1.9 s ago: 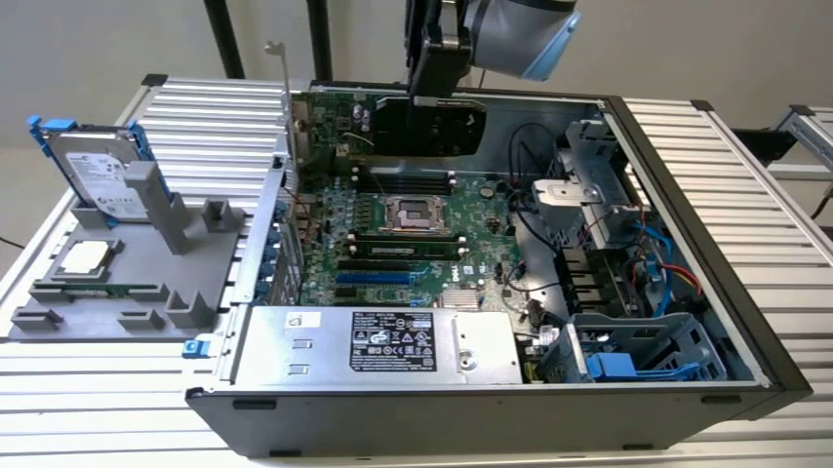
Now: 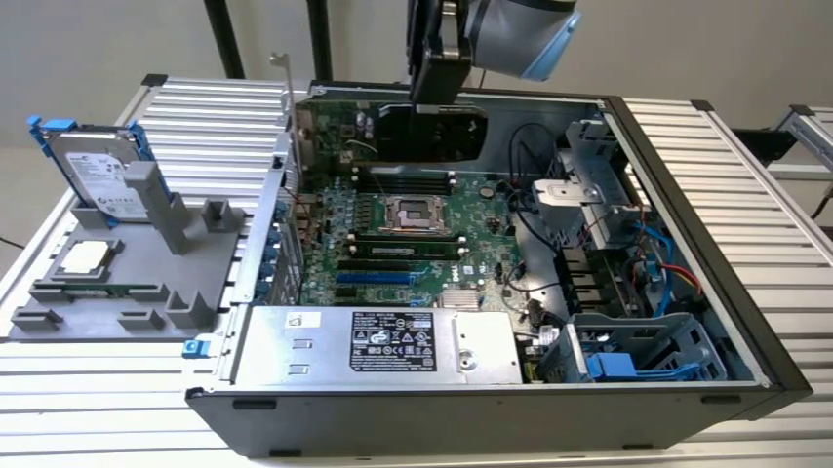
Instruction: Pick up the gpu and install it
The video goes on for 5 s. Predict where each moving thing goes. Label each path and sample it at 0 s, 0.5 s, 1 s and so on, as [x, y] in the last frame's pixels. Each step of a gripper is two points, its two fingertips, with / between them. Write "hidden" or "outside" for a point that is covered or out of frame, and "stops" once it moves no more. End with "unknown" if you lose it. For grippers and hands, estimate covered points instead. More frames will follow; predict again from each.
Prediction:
green graphics card with black cooler: [389, 131] [391, 133] [393, 135] [393, 136] [393, 138] [393, 140] [393, 142] [393, 144] stops
gripper: [420, 127]/[420, 127] [423, 129]/[423, 129] [423, 132]/[423, 132] [423, 135]/[423, 135] [423, 135]/[423, 135] [423, 136]/[423, 136] [423, 139]/[423, 139] stops

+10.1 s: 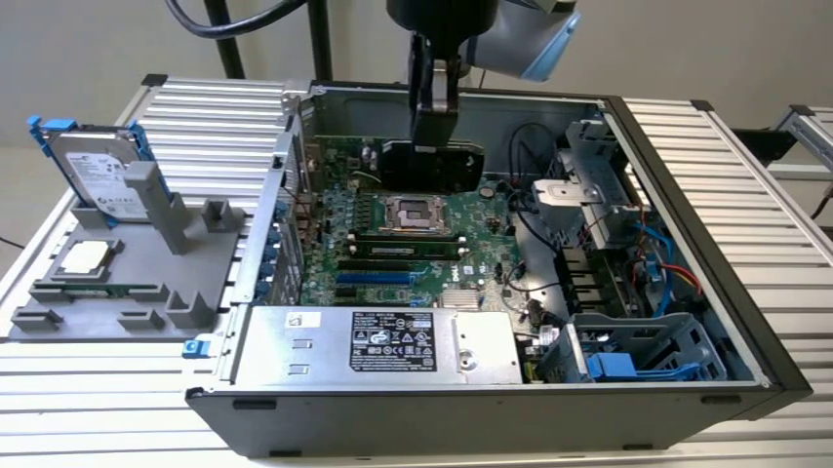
green graphics card with black cooler: [392, 164] [392, 166] [392, 167] [392, 169] [392, 171] [393, 173] [393, 175] [393, 176] stops
gripper: [421, 161]/[421, 161] [421, 163]/[421, 163] [421, 164]/[421, 164] [422, 166]/[422, 166] [422, 168]/[422, 168] [422, 170]/[422, 170] [422, 172]/[422, 172] [422, 173]/[422, 173] stops

